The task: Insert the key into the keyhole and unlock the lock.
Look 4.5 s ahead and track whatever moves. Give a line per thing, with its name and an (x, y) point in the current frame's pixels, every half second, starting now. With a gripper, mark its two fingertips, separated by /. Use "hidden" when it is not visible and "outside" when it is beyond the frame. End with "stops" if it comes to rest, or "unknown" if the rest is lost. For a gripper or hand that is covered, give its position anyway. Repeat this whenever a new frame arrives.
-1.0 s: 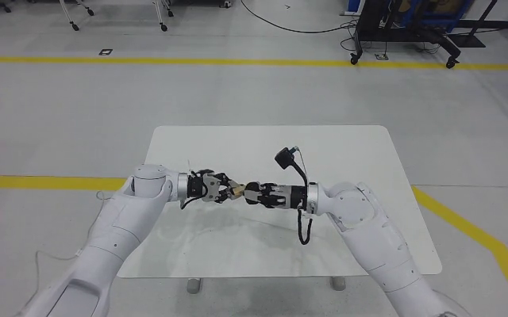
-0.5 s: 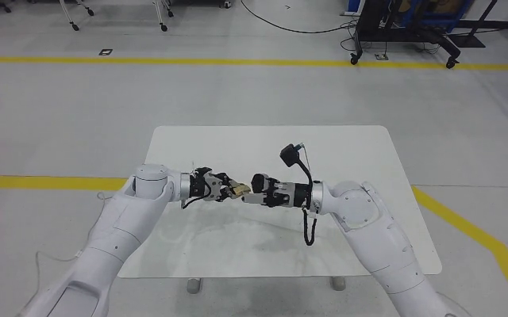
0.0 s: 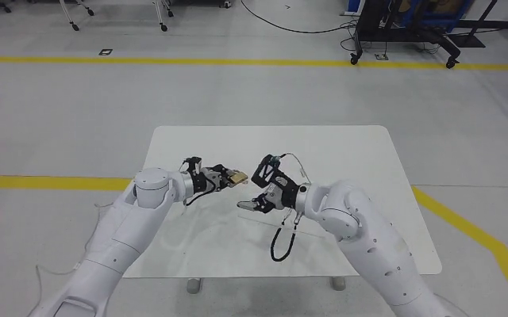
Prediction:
brass padlock: (234, 177) (232, 174) (232, 174) (232, 174) (234, 173) (235, 173) (238, 174) (257, 187) (268, 202) (268, 205)
small silver key: (245, 181) (243, 180) hidden hidden (247, 178) (247, 178) (249, 181) (265, 196) (273, 214) (272, 216)
robot's left gripper: (239, 173)/(239, 172) (236, 169)/(236, 168) (237, 170)/(237, 170) (237, 171)/(237, 171) (237, 169)/(237, 169) (238, 170)/(238, 170) (239, 170)/(239, 169) (258, 182)/(258, 181) (270, 201)/(270, 201) (249, 191)/(274, 177)
robot's right gripper: (237, 208)/(262, 168) (245, 192)/(263, 166) (238, 188)/(250, 171) (243, 181)/(243, 181) (244, 180)/(244, 180) (245, 180)/(245, 180) (240, 193)/(266, 164) (276, 169)/(312, 144) stops

